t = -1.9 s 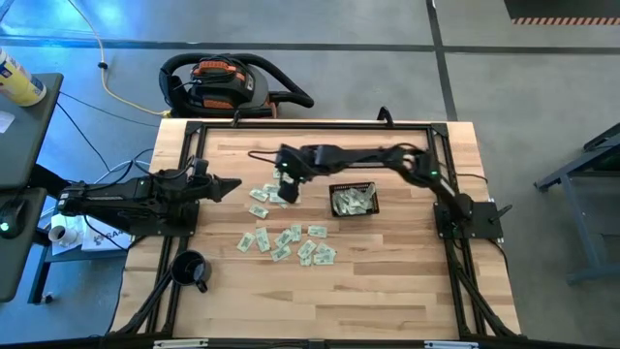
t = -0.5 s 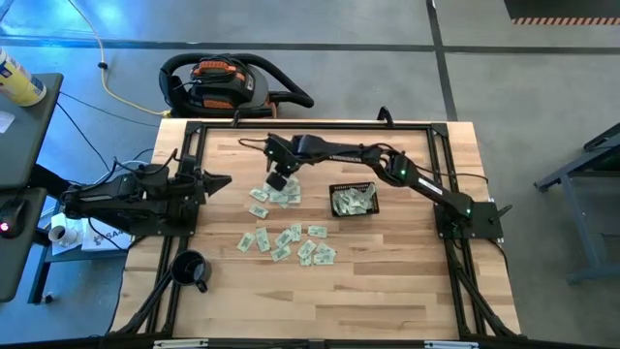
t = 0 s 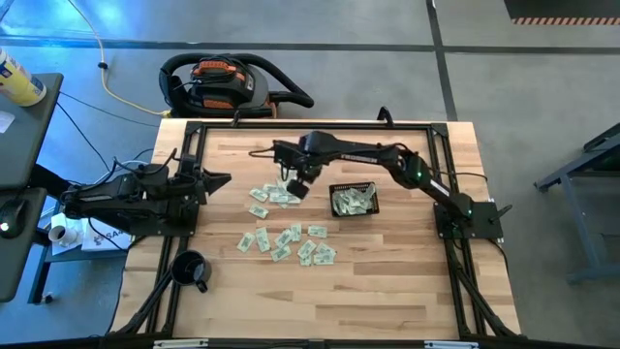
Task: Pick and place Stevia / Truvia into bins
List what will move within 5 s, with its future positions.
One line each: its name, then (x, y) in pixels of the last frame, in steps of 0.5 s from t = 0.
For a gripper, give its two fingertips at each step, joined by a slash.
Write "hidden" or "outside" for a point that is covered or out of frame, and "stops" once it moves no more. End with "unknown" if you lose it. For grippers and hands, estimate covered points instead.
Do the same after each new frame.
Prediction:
green sweetener packet: (318, 231) hidden (318, 231) (321, 231) hidden hidden (358, 203) hidden (362, 207) stops
robot's left gripper: (230, 175)/(232, 177) (231, 176)/(232, 179) (232, 180)/(232, 182) (231, 179)/(232, 181) (231, 179)/(232, 182) (232, 181)/(232, 183) (235, 181)/(237, 183) (246, 198)/(250, 200) (252, 226)/(257, 229) (241, 238)/(253, 242) (245, 241)/(255, 247)
robot's right gripper: (308, 176)/(308, 176) (317, 240)/(317, 229) (313, 237)/(315, 222) (323, 242)/(323, 241) (345, 189)/(346, 189) (361, 205)/(363, 203) (350, 203)/(359, 192) (363, 216)/(366, 201) (366, 200)/(371, 186) (382, 190)/(388, 175) (382, 190)/(389, 175)

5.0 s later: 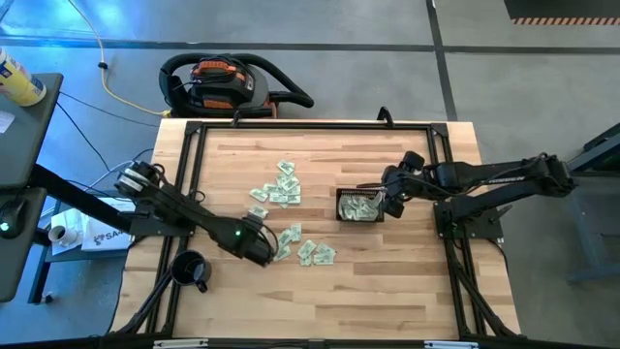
green sweetener packet: hidden hidden (314, 201) (344, 201) (358, 201) stops
green sweetener packet: (286, 167) (286, 167) (286, 167) hidden (286, 167) (286, 167) (286, 167) (286, 167) (288, 168) (309, 175) (344, 192)
robot's left gripper: (245, 241)/(255, 247) (248, 233)/(249, 234) (320, 203)/(320, 203) (354, 199)/(356, 203) (295, 165)/(300, 177) (289, 149)/(288, 157) (283, 154)/(282, 162) (282, 162)/(281, 169) (268, 168)/(268, 168) (323, 171)/(323, 172) (337, 189)/(337, 190)
robot's right gripper: (382, 190)/(389, 175) (381, 189)/(390, 175) (401, 187)/(413, 176) (408, 188)/(420, 177) (408, 188)/(420, 176) (407, 189)/(419, 178) (407, 181)/(420, 171) stops

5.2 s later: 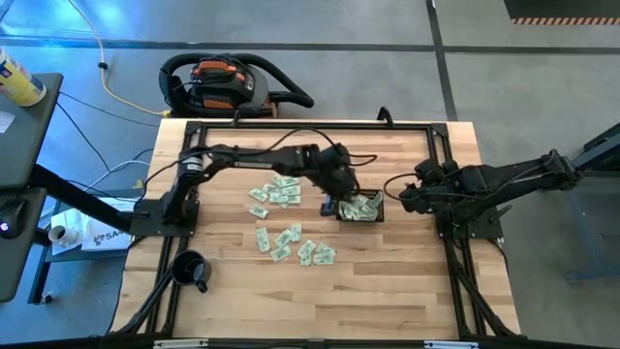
green sweetener packet: (285, 176) (285, 176) (285, 176) (287, 174) (287, 174) (291, 174) (307, 174) (328, 184) (348, 195) (360, 202) (360, 203)
robot's left gripper: (351, 198)/(351, 199) (350, 193)/(351, 195) (332, 178)/(335, 192) (291, 151)/(298, 158) (285, 162)/(293, 170) (286, 167)/(290, 172) (316, 163)/(316, 164) (364, 196)/(364, 198) (342, 192)/(343, 200) (313, 169)/(314, 178) (342, 162)/(344, 171)

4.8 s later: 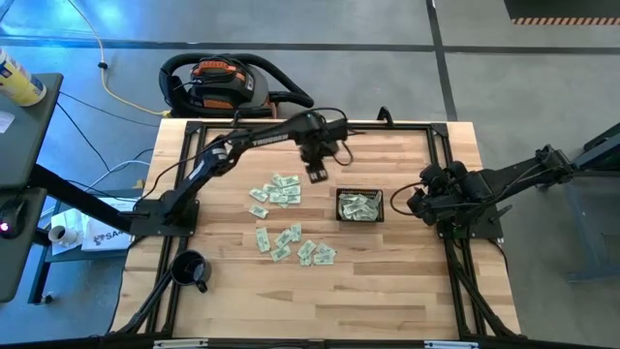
robot's left gripper: (313, 164)/(316, 172) (327, 178)/(329, 186) (286, 176)/(290, 183) (289, 174)/(294, 186) (290, 169)/(295, 179) (290, 175)/(293, 184) (292, 174)/(292, 174) (328, 177)/(328, 177) (353, 206)/(353, 207) (355, 201)/(356, 205) (339, 201)/(341, 208)
robot's right gripper: (416, 188)/(429, 177) (417, 187)/(430, 176) (418, 186)/(431, 175) (414, 189)/(427, 179) (412, 189)/(425, 181) (412, 190)/(425, 182) (412, 186)/(426, 179) (413, 185)/(427, 178) (405, 189)/(418, 180) stops

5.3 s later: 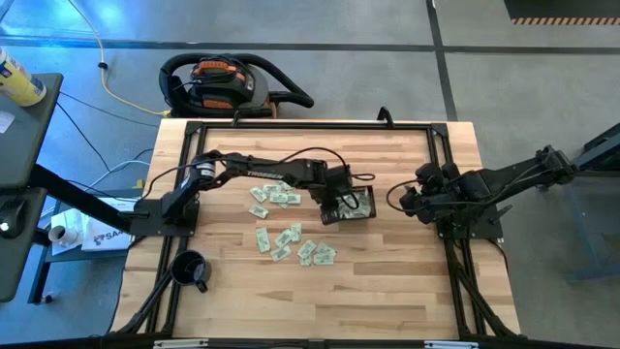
green sweetener packet: (292, 184) (292, 184) hidden hidden hidden hidden hidden (308, 189) (297, 188) stops
robot's left gripper: (333, 200)/(335, 207) (312, 174)/(315, 181) (296, 178)/(298, 185) (296, 174)/(298, 186) (296, 179)/(297, 183) (306, 172)/(307, 173) (305, 173)/(306, 178) (306, 173)/(309, 181) (312, 181)/(315, 193) (315, 179)/(317, 190) (306, 177)/(309, 187)

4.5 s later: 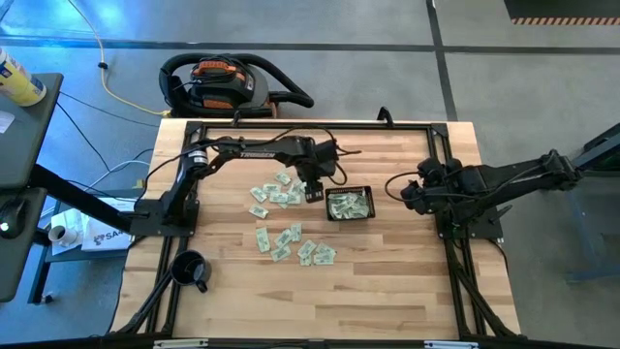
robot's left gripper: (315, 178)/(318, 189) (306, 177)/(309, 187) (310, 176)/(312, 184) (319, 178)/(319, 180) (357, 194)/(357, 196) (356, 206)/(357, 209) (341, 190)/(343, 203) (296, 176)/(302, 184) (291, 186)/(298, 193) (301, 178)/(302, 178) (341, 171)/(341, 172)

